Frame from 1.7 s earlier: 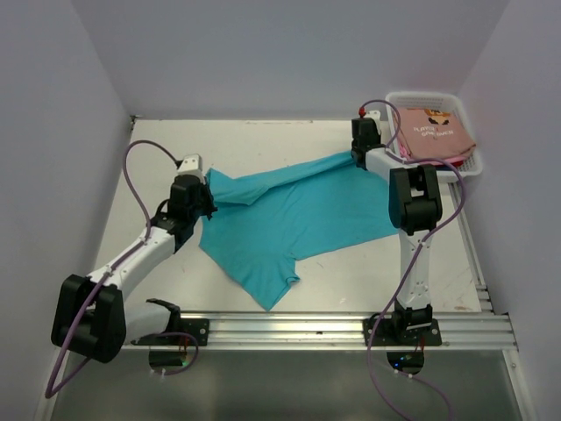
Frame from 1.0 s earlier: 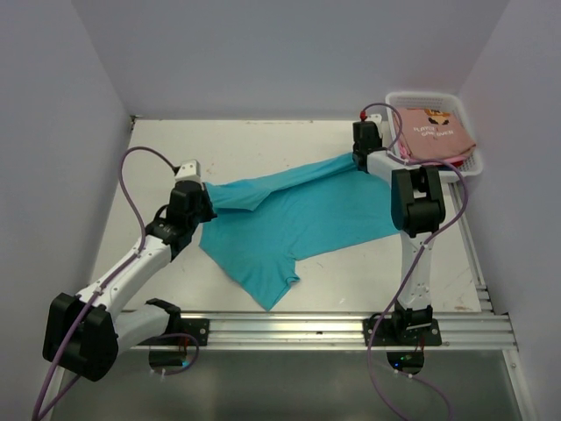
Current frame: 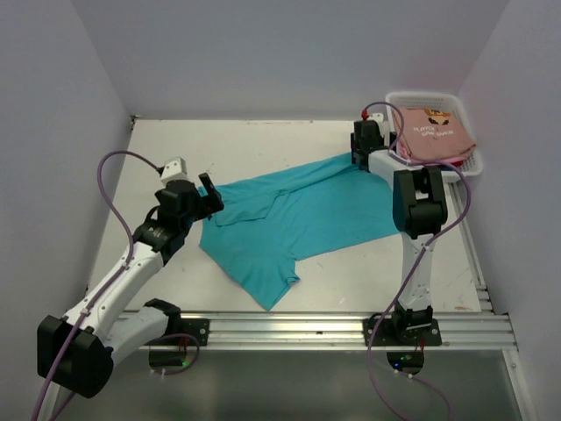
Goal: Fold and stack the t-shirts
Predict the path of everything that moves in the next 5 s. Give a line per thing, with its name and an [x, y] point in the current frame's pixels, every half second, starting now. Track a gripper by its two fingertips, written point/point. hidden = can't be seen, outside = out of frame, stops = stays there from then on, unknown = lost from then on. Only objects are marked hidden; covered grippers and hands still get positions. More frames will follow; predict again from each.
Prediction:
teal t-shirt: [295, 219] [295, 219] [295, 219] [291, 218] [279, 211] stops
robot's left gripper: [190, 205]/[219, 195] [212, 196]/[213, 196] [222, 191]/[222, 191] [218, 197]/[218, 197] [208, 175]/[208, 175] [208, 169]/[212, 167] [222, 186]/[240, 183] [231, 200]/[244, 193] [231, 201]/[242, 193] stops
robot's right gripper: [366, 157]/[392, 157] [373, 147]/[373, 147] [364, 150]/[364, 150] [360, 160]/[360, 160] [359, 176]/[359, 176] [355, 183]/[355, 183] [332, 168]/[345, 168] [332, 188]/[345, 188] [317, 171]/[317, 171] [281, 162]/[281, 162] [282, 172]/[282, 172]

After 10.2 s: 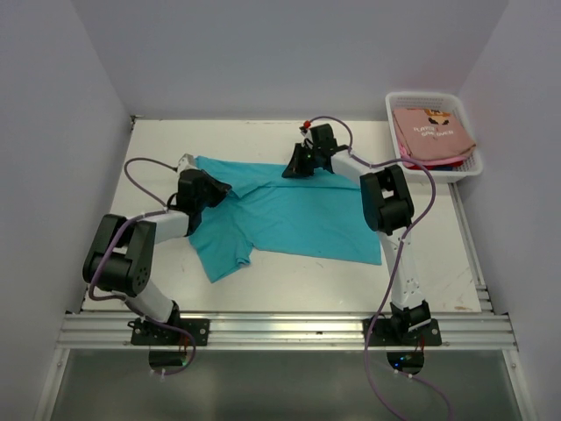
robot's left gripper: [229, 186]/[229, 186] [226, 190]/[229, 187] [213, 196]/[226, 185] [218, 194]/[230, 190] [213, 208]/[222, 206] [242, 161]/[242, 161] [235, 176]/[235, 176] [209, 178]/[209, 178] [205, 178]/[205, 178] [198, 178]/[198, 178] [180, 162]/[181, 161]
robot's right gripper: [284, 177]/[284, 177] [284, 177]/[284, 177] [284, 177]/[284, 177] [301, 188]/[301, 188] [330, 191]/[338, 191] [341, 196]/[341, 196] [349, 185]/[349, 185] [363, 172]/[363, 172] [356, 175]/[356, 175] [370, 177]/[370, 177] [376, 171]/[376, 171]

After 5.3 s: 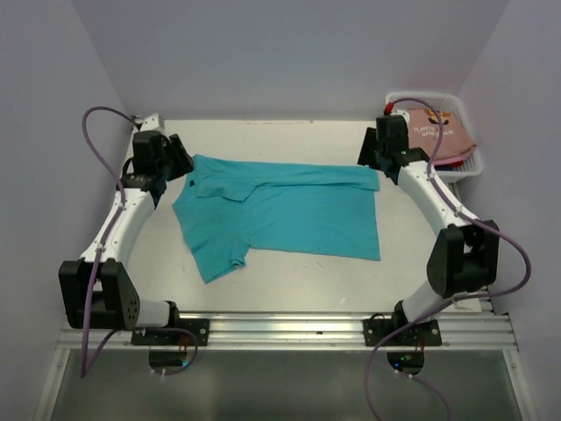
robot's left gripper: [178, 167]/[193, 161] [196, 235]/[216, 234] [210, 263]/[226, 269] [205, 273]/[222, 279] [207, 281]/[215, 284] [198, 282]/[213, 288] [203, 274]/[218, 279] [214, 269]/[215, 269] [217, 247]/[217, 247] [214, 237]/[214, 237] [210, 232]/[210, 232]
robot's right gripper: [364, 159]/[383, 162] [360, 209]/[382, 213] [362, 211]/[384, 214] [362, 213]/[384, 217] [362, 214]/[382, 217] [364, 213]/[382, 216] [364, 216]/[381, 218] [364, 216]/[381, 218] [368, 218]/[390, 222] [369, 242]/[385, 246] [367, 254]/[378, 259]

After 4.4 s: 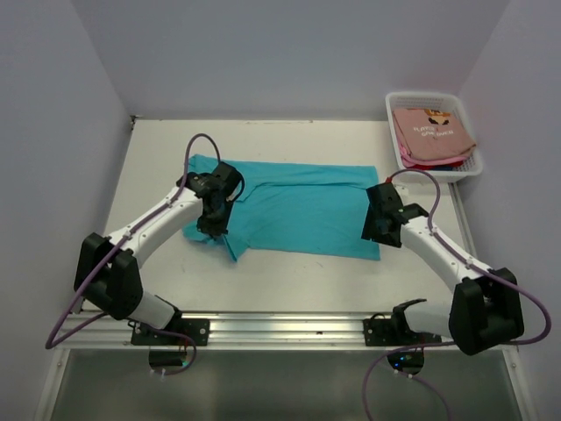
teal t-shirt: [275, 206] [276, 206] [276, 205] [276, 202] [273, 196] [275, 190] stops
robot's left gripper: [216, 237]/[216, 237] [210, 232]/[210, 232] [209, 232]/[209, 232] [206, 231]/[206, 231] [206, 213]/[206, 213] [199, 184]/[199, 184] [204, 178]/[204, 178] [202, 177]/[203, 177] [184, 166]/[213, 167] [215, 175]/[216, 175] [240, 190]/[240, 190]
robot's right gripper: [370, 237]/[388, 241] [366, 253]/[378, 258] [367, 253]/[378, 258] [371, 250]/[371, 250] [376, 209]/[376, 209] [375, 198]/[375, 198] [373, 186]/[373, 186] [367, 183]/[378, 186] [364, 177]/[383, 183] [373, 166]/[373, 166] [361, 188]/[361, 188]

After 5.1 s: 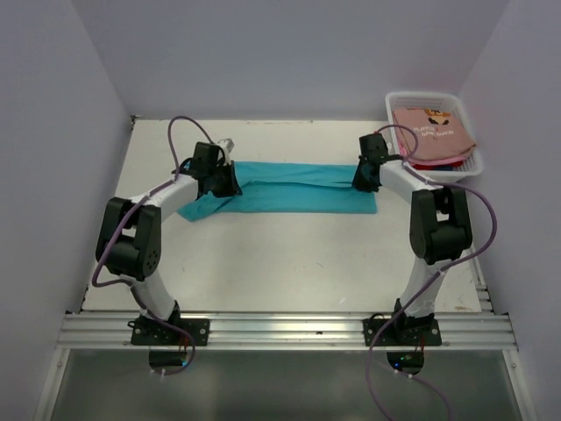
robot's left gripper: [241, 193]/[241, 193] [244, 192]/[244, 192] [244, 188]/[244, 188] [231, 181]/[231, 181] [221, 198]/[238, 191] [234, 193]/[247, 185] [238, 189]/[239, 188] [241, 161]/[241, 161] [221, 180]/[238, 167] [226, 191]/[241, 179] [222, 187]/[235, 175]
robot's right gripper: [359, 189]/[359, 189] [353, 180]/[353, 180] [359, 178]/[359, 178] [367, 168]/[367, 168] [365, 185]/[365, 185] stops

